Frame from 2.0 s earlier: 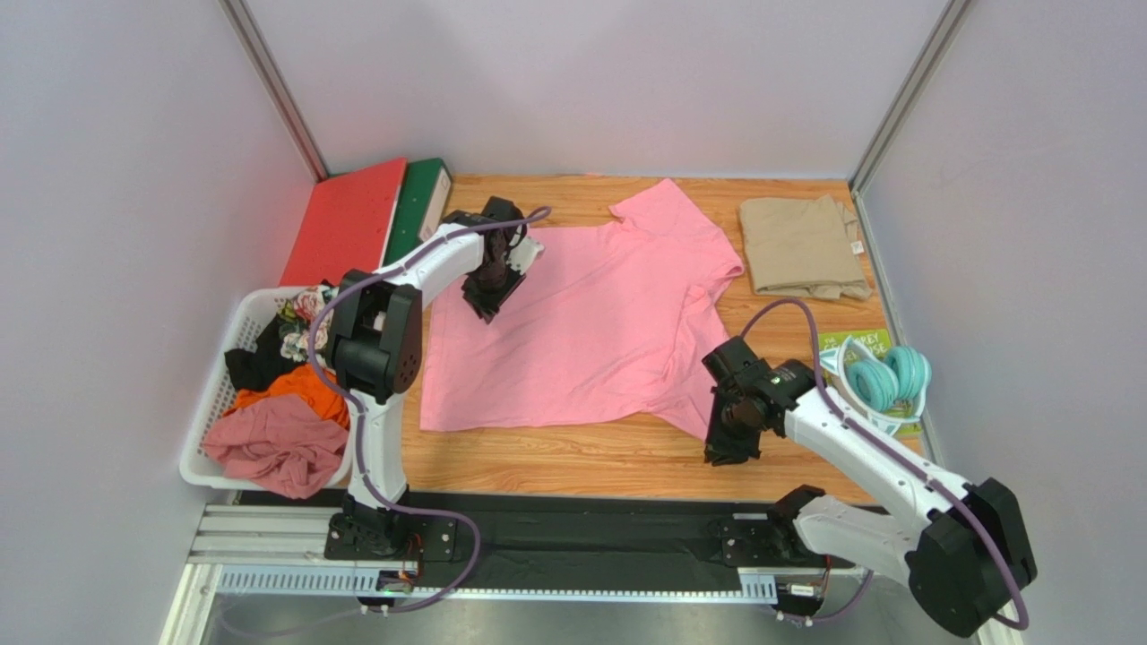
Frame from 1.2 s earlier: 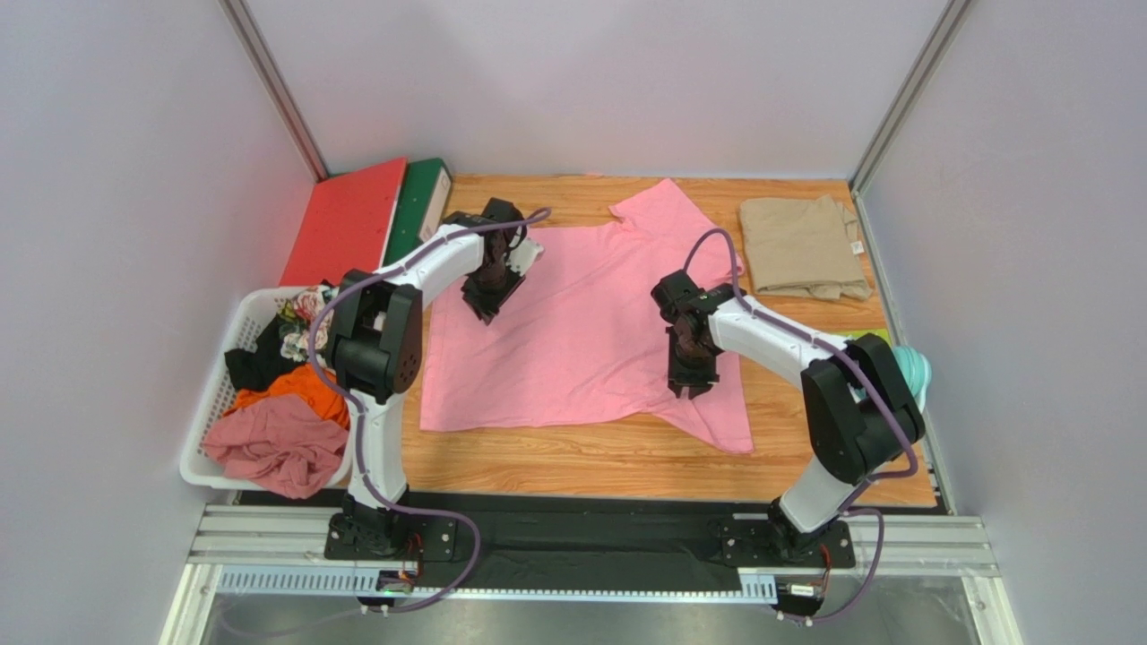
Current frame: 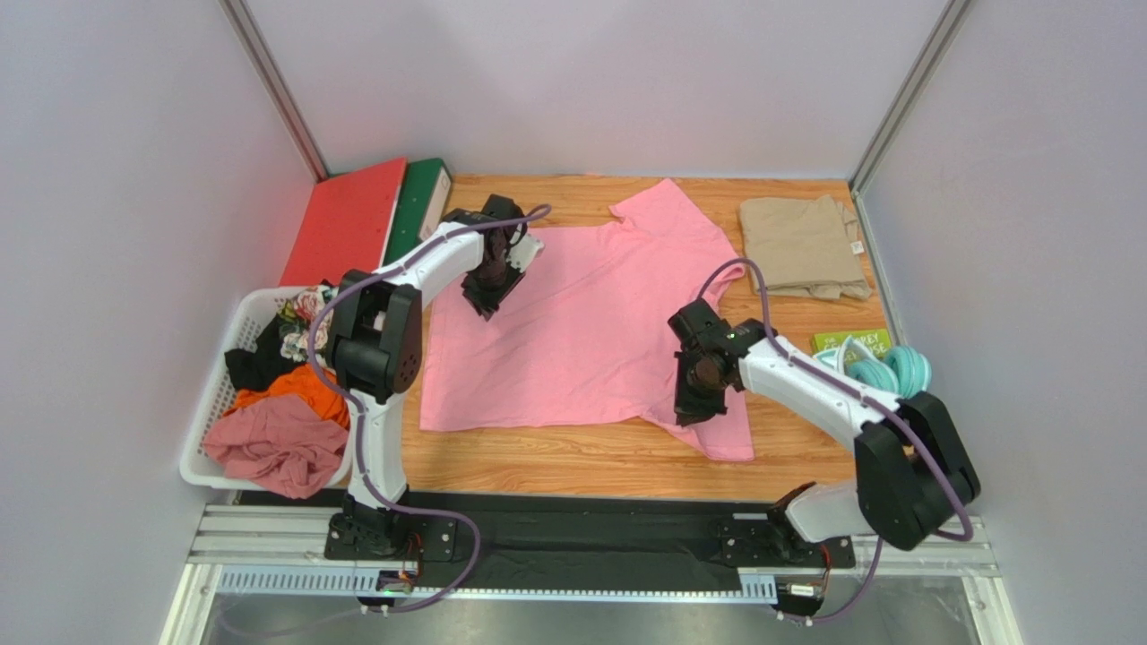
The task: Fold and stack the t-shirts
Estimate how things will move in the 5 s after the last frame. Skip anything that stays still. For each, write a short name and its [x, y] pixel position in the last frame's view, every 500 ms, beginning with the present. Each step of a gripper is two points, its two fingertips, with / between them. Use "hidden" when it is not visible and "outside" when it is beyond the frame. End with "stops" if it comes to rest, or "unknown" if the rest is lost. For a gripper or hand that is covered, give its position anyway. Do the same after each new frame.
robot's left gripper: [484, 314]/[489, 318] [485, 308]/[490, 311] [491, 296]/[496, 300] [495, 292]/[499, 294] [486, 292]/[490, 294] [485, 294]/[489, 296] [482, 294]/[487, 296] [481, 294]/[485, 296] [476, 308]/[480, 311] [447, 341]/[452, 343] [444, 335]/[449, 337]
robot's right gripper: [680, 423]/[680, 423] [661, 431]/[701, 436] [686, 377]/[717, 385] [686, 361]/[713, 369] [684, 362]/[707, 370] [710, 374]/[731, 385] [721, 366]/[743, 376] [696, 292]/[716, 303] [692, 320]/[711, 329] [711, 319]/[730, 328] [703, 318]/[725, 328]

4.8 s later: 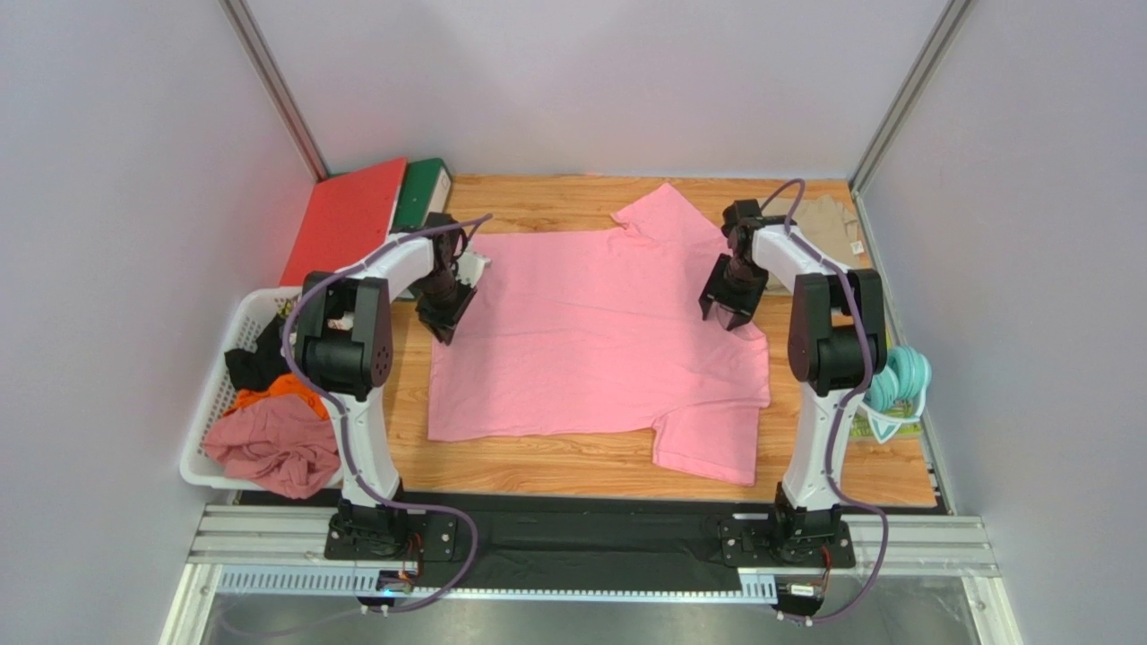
robot's left gripper: [444, 340]/[449, 342] [426, 319]/[431, 321] [462, 334]/[467, 337] [455, 371]/[460, 373] [445, 373]/[450, 375] [442, 365]/[448, 368] [420, 413]/[427, 418] [420, 395]/[426, 400] [421, 396]/[427, 401] [423, 402]/[428, 405] [423, 409]/[429, 413]
robot's right gripper: [707, 318]/[728, 328] [697, 315]/[721, 327] [692, 299]/[720, 312] [696, 319]/[724, 332] [699, 331]/[728, 344] [706, 361]/[737, 375] [707, 446]/[738, 460] [717, 470]/[745, 490] [731, 485]/[752, 500] [733, 468]/[753, 482] [731, 466]/[750, 480]

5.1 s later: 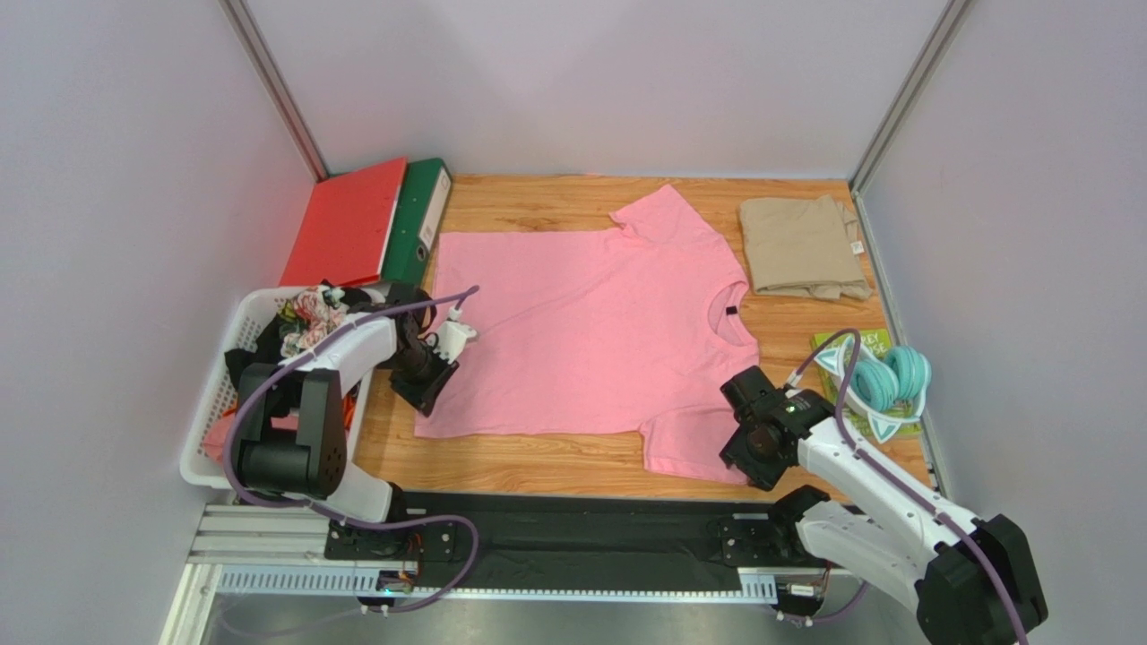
robot's left gripper: [423, 409]/[429, 414] [415, 413]/[426, 423] [411, 431]/[422, 441] [412, 430]/[422, 439] [418, 432]/[419, 433] [418, 432]/[419, 433] [419, 430]/[419, 430] [416, 424]/[416, 424] [410, 424]/[410, 424] [409, 426]/[409, 426] [409, 389]/[409, 389]
robot's right gripper: [731, 467]/[750, 481] [731, 467]/[750, 481] [730, 466]/[749, 480] [730, 465]/[750, 479] [733, 469]/[748, 479] [734, 475]/[744, 482] [739, 473]/[739, 473] [741, 479]/[741, 479] [741, 471]/[741, 471] [739, 468]/[739, 468] [738, 428]/[738, 428]

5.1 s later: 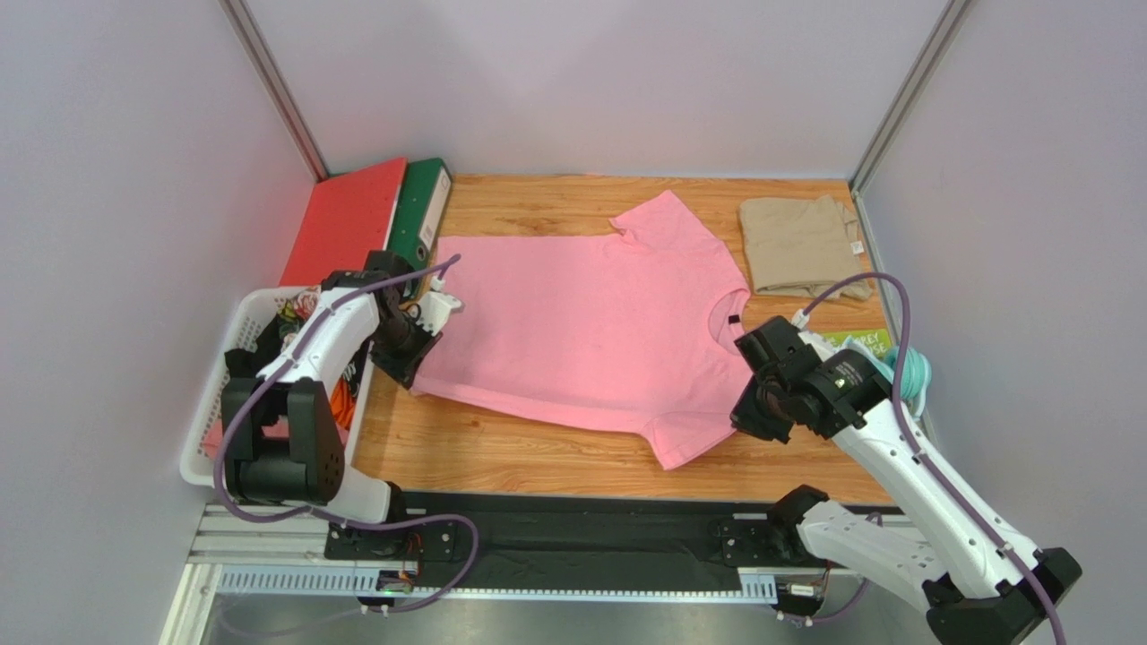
pink t-shirt: [597, 328] [597, 323] [594, 314] [593, 308] [593, 304] stops
white laundry basket with clothes: [281, 387] [281, 387] [281, 387] [281, 387] [281, 387] [281, 387] [281, 387] [281, 387] [284, 396] [293, 402] [284, 414]
robot's left gripper: [409, 387]/[409, 387] [411, 378]/[411, 378] [413, 356]/[413, 356] [416, 352]/[416, 352] [417, 338]/[417, 338] [416, 332]/[416, 332] [422, 321]/[422, 321] [411, 321]/[423, 329] [403, 314]/[437, 341] [422, 326]/[454, 351] [387, 324]/[421, 342]
robot's right gripper: [738, 425]/[738, 425] [740, 397]/[740, 397] [733, 368]/[733, 368] [724, 334]/[724, 334] [725, 308]/[725, 308] [720, 301]/[720, 301] [716, 289]/[716, 289] [698, 253]/[707, 258] [705, 270]/[713, 274] [689, 313]/[697, 316] [686, 318]/[694, 321]

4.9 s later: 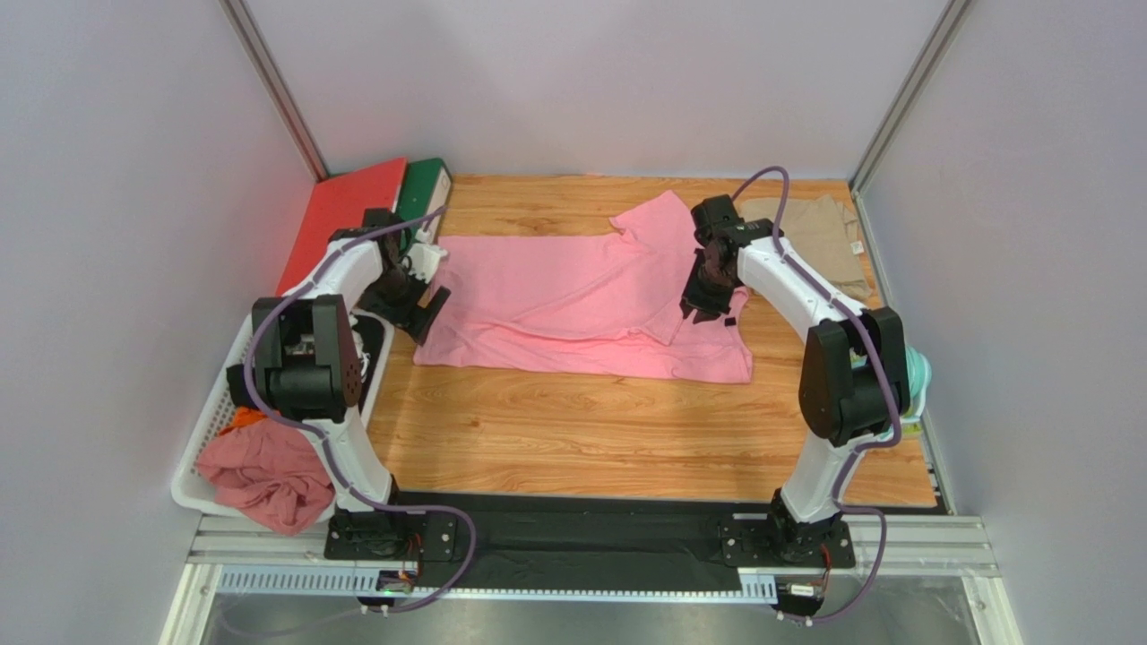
robot's left gripper: [388, 325]/[423, 343] [440, 290]/[470, 311] [441, 350]/[469, 368] [443, 336]/[471, 354] [442, 341]/[470, 359] stops
robot's right gripper: [687, 316]/[695, 319] [679, 318]/[686, 321] [664, 330]/[672, 332] [658, 337]/[668, 340] [654, 338]/[673, 344] [665, 341]/[666, 341] [656, 291]/[657, 291] [665, 281]/[706, 294] [701, 282]/[711, 286] [695, 289]/[705, 292] [697, 291]/[697, 291]

